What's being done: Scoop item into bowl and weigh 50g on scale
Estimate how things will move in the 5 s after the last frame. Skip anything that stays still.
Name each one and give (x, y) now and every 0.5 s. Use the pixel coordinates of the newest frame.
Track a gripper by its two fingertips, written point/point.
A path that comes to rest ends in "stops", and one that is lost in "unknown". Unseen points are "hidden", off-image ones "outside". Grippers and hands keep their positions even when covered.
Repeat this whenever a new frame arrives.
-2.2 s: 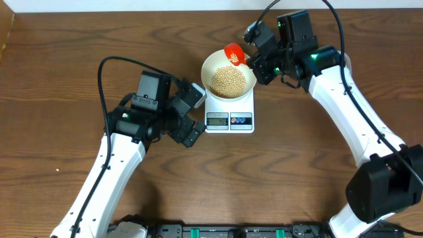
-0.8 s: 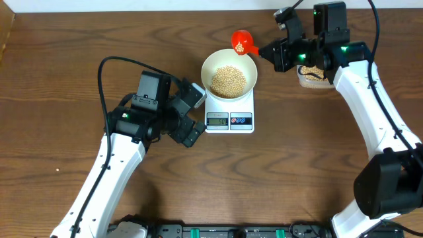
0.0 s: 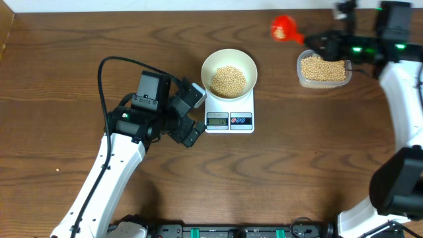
red plastic scoop: (288, 32) (338, 49) (345, 52) (345, 53) (348, 62) (346, 66) (342, 71) (336, 76) stops
robot's right gripper: (309, 41)/(309, 41) (354, 59)/(354, 59) (349, 66)/(349, 66) (350, 66)/(350, 66) (348, 67)/(348, 67) (350, 66)/(350, 66) (347, 71)/(351, 76) (342, 74)/(350, 83) (337, 90)/(347, 102) (337, 78)/(352, 94) (356, 66)/(390, 78)

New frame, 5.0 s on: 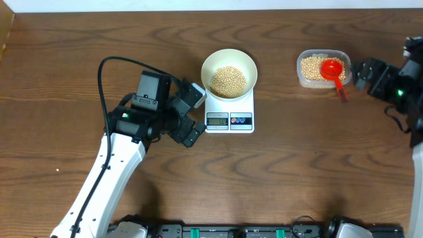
robot's right gripper: (355, 65)/(388, 77) (357, 80)/(393, 93) (357, 81)/(393, 94) (354, 90)/(389, 104) (355, 116)/(398, 123) (341, 123)/(382, 127) (333, 126)/(373, 129) (327, 131)/(364, 134) stops

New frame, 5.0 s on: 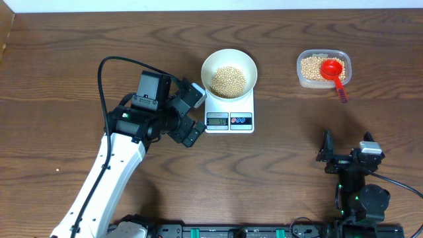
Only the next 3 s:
robot's left gripper: (181, 107)/(204, 128) (181, 107)/(204, 128) (167, 108)/(193, 130) (126, 114)/(161, 125) (113, 131)/(150, 133) (114, 140)/(149, 139) (113, 139)/(147, 137)

